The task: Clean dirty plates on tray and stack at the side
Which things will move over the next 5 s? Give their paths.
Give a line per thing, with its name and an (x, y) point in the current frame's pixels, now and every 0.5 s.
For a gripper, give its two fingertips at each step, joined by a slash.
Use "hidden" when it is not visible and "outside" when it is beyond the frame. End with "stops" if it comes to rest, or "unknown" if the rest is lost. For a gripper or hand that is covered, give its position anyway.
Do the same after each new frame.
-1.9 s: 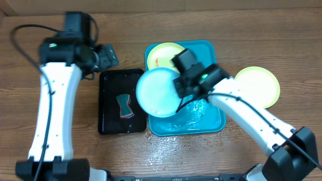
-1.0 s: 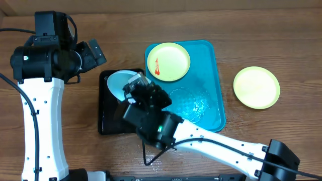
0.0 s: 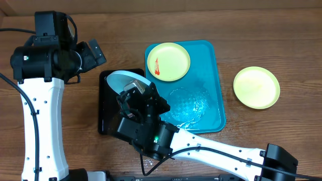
light blue plate: (129, 85) (129, 85) (142, 83) (204, 72) (266, 61) (261, 74) (257, 87) stops
yellow plate: (169, 62) (169, 62) (169, 62) (169, 62) (169, 62) (169, 62) (169, 62) (169, 62) (172, 66) (187, 80) (185, 92)
robot's right gripper: (155, 85)/(155, 85) (155, 85)/(155, 85) (155, 85)/(155, 85) (194, 60)/(194, 60) (284, 84)/(284, 84) (265, 91)/(273, 99) (208, 61)/(218, 61) (189, 58)/(201, 56) (193, 63)/(193, 63) (213, 77)/(213, 77) (207, 95)/(207, 95)

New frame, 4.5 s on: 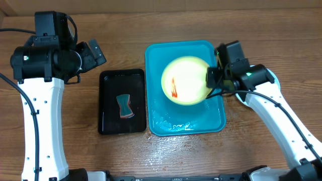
yellow plate: (187, 80) (185, 92) (184, 96) (185, 96) (185, 96) (185, 96) (184, 98) (184, 100) stops
green and orange sponge: (125, 106) (125, 106) (125, 106) (125, 107) (125, 107) (119, 91) (117, 82) (130, 80) (175, 90) (169, 96) (180, 101)
robot's left gripper: (73, 70)/(100, 55) (79, 69)/(105, 55) (96, 82)/(118, 73) (120, 107)/(129, 104) (124, 110)/(124, 110) (117, 86)/(117, 86) (114, 78)/(114, 78) (124, 72)/(124, 72) (177, 89)/(177, 89) (164, 96)/(164, 96) (185, 100)/(185, 100)
robot's right gripper: (213, 77)/(213, 77) (207, 95)/(207, 95) (207, 99)/(212, 99) (207, 96)/(214, 96) (216, 94)/(222, 94) (210, 93)/(219, 94) (205, 97)/(206, 97) (205, 99)/(205, 99) stops

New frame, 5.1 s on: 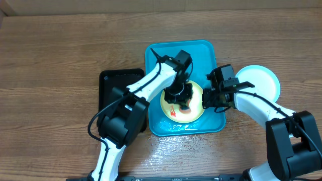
yellow plate: (183, 101) (182, 102) (182, 101) (184, 103) (183, 103) (181, 103) (181, 103) (183, 103) (157, 95) (132, 86) (129, 82)
green and orange sponge: (184, 103) (168, 105) (169, 94) (187, 109) (171, 97) (155, 86) (122, 94) (126, 111) stops
robot's left gripper: (185, 105)/(185, 105) (164, 106)/(164, 106) (171, 95)/(171, 95) (189, 113)/(189, 113) (165, 109)/(165, 109) (153, 85)/(153, 85) (119, 93)/(120, 93) (117, 112)/(129, 108) (92, 73)/(117, 61) (71, 65)/(97, 48) (68, 67)/(95, 50)
robot's right gripper: (204, 100)/(204, 100) (204, 101)/(204, 101) (203, 101)/(204, 101) (205, 101)/(205, 101) (203, 102)/(203, 102) (203, 102)/(203, 102) (203, 102)/(203, 102) (204, 103)/(204, 103) (195, 78)/(195, 78) (156, 76)/(156, 76) (154, 76)/(154, 76)

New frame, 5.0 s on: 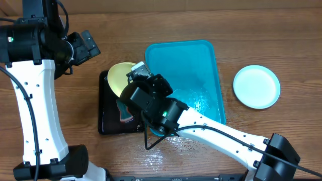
yellow plate: (129, 82) (143, 78) (164, 76) (174, 80) (174, 83) (173, 84) (172, 86) stops
green and orange sponge: (125, 110) (125, 110) (125, 110) (125, 110) (129, 107) (147, 84) (157, 88) (160, 91) (159, 89) (157, 87) (155, 83)
robot's left gripper: (68, 67)/(95, 50) (74, 71)/(101, 58) (96, 88)/(117, 79) (118, 110)/(130, 106) (124, 112)/(124, 112) (138, 82)/(139, 82) (157, 92)/(157, 92) (158, 92)/(158, 92) (170, 102)/(170, 102) (150, 93)/(150, 93) (149, 84)/(149, 84)
robot's right gripper: (154, 76)/(154, 76) (169, 76)/(169, 76) (186, 79)/(186, 79) (196, 86)/(196, 86) (195, 93)/(195, 93) (194, 93)/(194, 93) (193, 94)/(193, 94) (191, 94)/(191, 94) (192, 95)/(193, 95) (188, 97)/(188, 97) (189, 98)/(189, 98)

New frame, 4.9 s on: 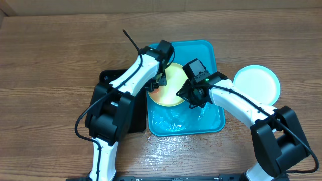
yellow plate: (169, 84) (172, 88) (171, 90) (170, 91) (162, 82) (141, 77) (130, 76) (131, 73) (132, 73) (130, 76) (132, 77)
green and orange sponge: (155, 85) (155, 77) (119, 84) (121, 104) (122, 110) (122, 110) (122, 110) hidden hidden hidden hidden
robot's left gripper: (149, 86)/(149, 86) (154, 79)/(154, 79) (117, 85)/(117, 85) (118, 112)/(120, 112) (92, 89)/(118, 79) (65, 81)/(90, 64) stops
robot's right gripper: (188, 98)/(188, 98) (193, 98)/(193, 98) (193, 96)/(193, 96) (191, 96)/(191, 96) (192, 82)/(192, 82) (160, 73)/(160, 73) (154, 72)/(154, 72) (154, 74)/(154, 74) (154, 73)/(154, 73) (153, 75)/(153, 75) (156, 76)/(156, 76)

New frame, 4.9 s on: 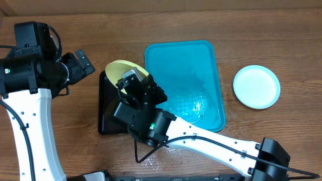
yellow plate: (129, 78) (145, 73) (182, 77) (219, 82) (257, 86) stops
green and orange sponge: hidden (122, 110) (122, 110) (122, 110) (122, 110) (122, 110) (122, 110) (122, 110) (121, 110) (124, 102) (128, 97)
robot's left gripper: (64, 84)/(90, 66) (64, 84)/(90, 66) (64, 84)/(90, 66) (64, 84)/(90, 66) (64, 84)/(90, 66) (64, 83)/(90, 66) (79, 77)/(102, 63) (108, 102)/(125, 95) (121, 106)/(123, 105) (120, 92)/(127, 89) (124, 104)/(133, 102)
robot's right gripper: (153, 77)/(153, 77) (171, 70)/(171, 70) (261, 67)/(261, 67) (270, 103)/(272, 107) (254, 81)/(262, 87) (210, 83)/(222, 83) (210, 84)/(223, 84) (210, 85)/(223, 86) stops

